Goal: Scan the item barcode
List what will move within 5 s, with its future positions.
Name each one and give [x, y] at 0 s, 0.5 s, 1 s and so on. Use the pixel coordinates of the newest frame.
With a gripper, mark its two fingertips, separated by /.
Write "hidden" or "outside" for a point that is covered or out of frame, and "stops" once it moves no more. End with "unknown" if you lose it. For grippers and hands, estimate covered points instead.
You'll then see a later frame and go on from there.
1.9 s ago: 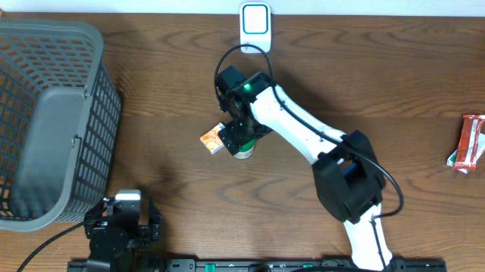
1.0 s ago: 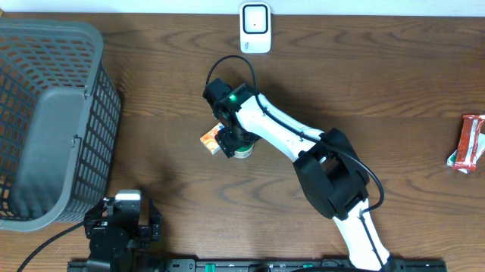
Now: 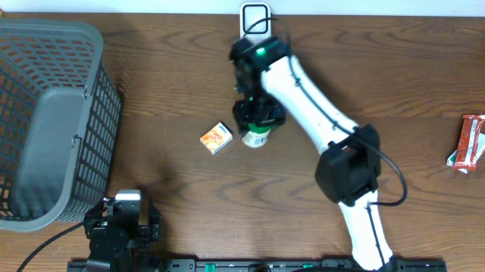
white jar with green lid: [258, 133] [308, 105] [307, 116] [258, 81] [205, 68] [193, 71] [192, 71] [192, 73] [191, 74] [195, 78] [225, 95]
robot's right gripper: [242, 136]/[265, 132] [292, 103]/[312, 112] [290, 114]/[309, 123] [260, 53]/[280, 53] [236, 54]/[264, 42] [203, 72]/[232, 52] [188, 74]/[206, 44] [182, 80]/[197, 52] [187, 87]/[200, 62] [190, 86]/[199, 71] [234, 104]/[247, 92]

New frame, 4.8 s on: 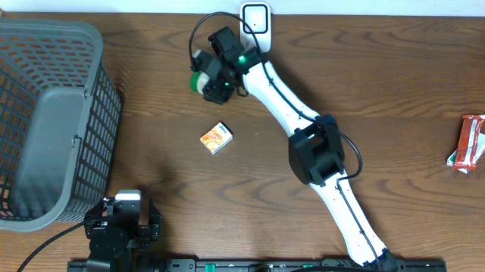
white jar with green lid: [205, 84] [255, 112] [264, 131] [264, 136] [266, 134] [265, 130] [252, 114] [233, 105] [214, 97] hidden hidden
robot's right gripper: [210, 97]/[220, 82] [257, 123]/[274, 114] [242, 142]/[267, 126] [249, 137]/[274, 117] [252, 144]/[273, 123] [251, 136]/[265, 122] [231, 101]/[247, 88] [218, 90]/[236, 79] [207, 88]/[226, 80] [197, 75]/[217, 67] [182, 59]/[204, 53]

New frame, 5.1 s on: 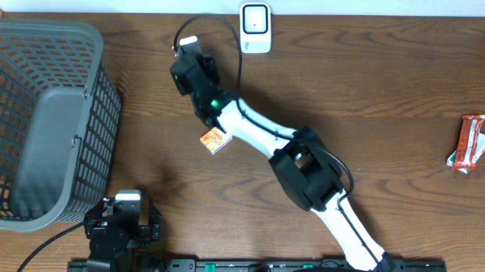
white jar with green lid: hidden hidden hidden [193, 87] [193, 88] [193, 88] hidden hidden [247, 105] [274, 95] hidden
robot's right gripper: [179, 64]/[201, 58] [175, 82]/[206, 70] [178, 59]/[216, 44] [169, 80]/[201, 69] [174, 89]/[204, 78] [183, 88]/[205, 80] [190, 87]/[209, 80] [215, 94]/[234, 86] [238, 105]/[258, 98] [257, 93]/[283, 86] [300, 88]/[332, 83]

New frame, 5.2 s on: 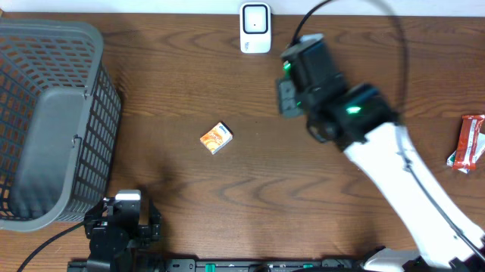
white jar with green lid: hidden hidden [283, 144] [283, 144] [283, 144] [283, 144] [283, 144] [282, 145] [277, 129] [277, 76] [271, 55]
robot's right gripper: [280, 89]/[307, 85] [268, 128]/[290, 125] [270, 137]/[291, 136] [267, 136]/[294, 134] [273, 115]/[313, 112] [264, 135]/[299, 130] [265, 150]/[293, 145] [270, 150]/[291, 146] [264, 134]/[286, 131] [255, 71]/[281, 68] [240, 39]/[264, 32]

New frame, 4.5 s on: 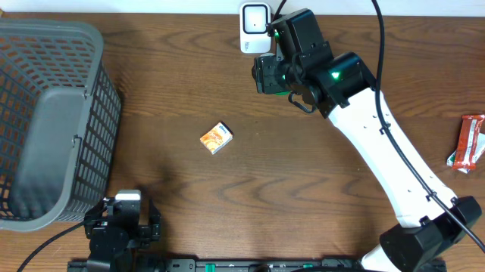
white jar with green lid: [277, 76] [271, 55] [265, 34] [258, 13] [259, 18] [323, 44] [429, 78] [456, 120] [444, 134] stops
robot's right gripper: [255, 71]/[281, 68] [240, 39]/[264, 32] [248, 7]/[270, 2] [248, 11]/[270, 7] [248, 17]/[269, 15] [278, 27]/[300, 27] [426, 62]/[453, 73] [441, 122]/[462, 136] [467, 72]/outside [247, 81]/[283, 70] [205, 142]/[231, 120]

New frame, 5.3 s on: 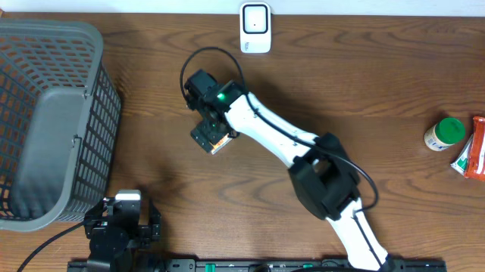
small orange and white box: [216, 138] hidden [216, 139] [224, 143] [237, 164] [243, 157] [271, 164] [270, 176] [269, 181] [276, 184] [265, 180]
robot's right gripper: [204, 144]/[229, 123] [215, 155]/[234, 136] [207, 147]/[229, 125] [217, 149]/[233, 134] [233, 181]/[236, 158] [260, 178]/[245, 158] [282, 178]/[265, 157] [246, 124]/[249, 88] [257, 141]/[290, 156] [253, 173]/[285, 187] [252, 173]/[284, 185]

